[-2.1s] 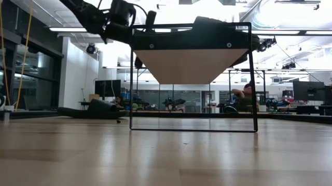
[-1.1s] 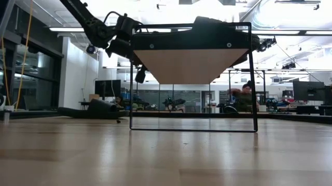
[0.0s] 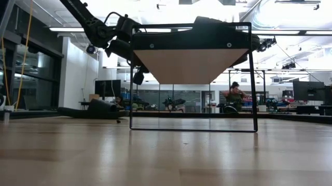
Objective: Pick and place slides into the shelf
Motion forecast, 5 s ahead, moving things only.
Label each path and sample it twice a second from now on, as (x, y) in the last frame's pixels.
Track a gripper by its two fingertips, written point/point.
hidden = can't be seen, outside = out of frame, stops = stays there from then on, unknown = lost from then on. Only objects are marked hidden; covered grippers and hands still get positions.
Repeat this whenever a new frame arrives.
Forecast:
wooden shelf with black frame: (192, 75) (192, 75) (191, 76) (183, 77) (180, 78) (178, 78) stops
black slide sandal: (197, 37) (197, 37) (195, 38) (187, 39) (183, 40) (181, 41) stops
robot's left gripper: (166, 71)/(168, 67) (164, 78)/(170, 65) (163, 80)/(170, 67) (155, 79)/(161, 69) (150, 77)/(156, 68) (142, 79)/(148, 70) (125, 86)/(132, 78) (131, 74)/(137, 66) (130, 63)/(137, 55) (146, 52)/(151, 40) (149, 56)/(155, 45)

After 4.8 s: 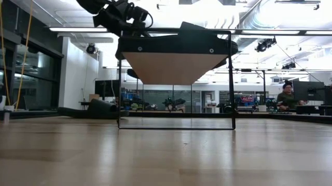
robot's left gripper: (148, 53)/(153, 42) (151, 60)/(157, 50) (152, 61)/(158, 50) (151, 63)/(158, 53) (151, 63)/(158, 54) (153, 62)/(159, 52) (152, 43)/(156, 31) (126, 52)/(132, 42) (110, 70)/(118, 61) (89, 87)/(98, 80) (91, 93)/(101, 86)

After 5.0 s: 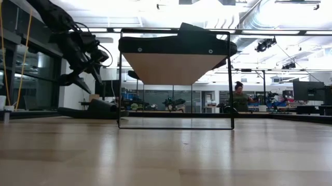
black slide sandal: (94, 111) (94, 111) (94, 111) (94, 111) (96, 110) (97, 110) (96, 103) (96, 73) (99, 29) (101, 1) hidden
robot's left gripper: (91, 93)/(101, 86) (91, 99)/(101, 93) (94, 101)/(104, 95) (98, 102)/(107, 94) (100, 101)/(104, 98) (103, 99)/(104, 99) (100, 91)/(100, 91) (100, 67)/(100, 67) (106, 19)/(106, 19) outside outside

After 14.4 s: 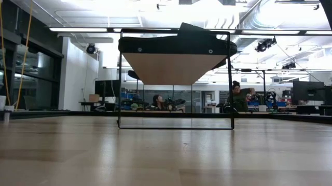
black slide sandal: hidden hidden hidden hidden hidden (157, 1) (159, 9) (160, 29) (161, 45) hidden hidden
robot's right gripper: outside outside outside outside outside outside/(175, 1) (181, 6)/(181, 9) (182, 27)/(182, 29) (188, 43)/(189, 45) (188, 53)/(189, 55) (190, 59)/(191, 61)

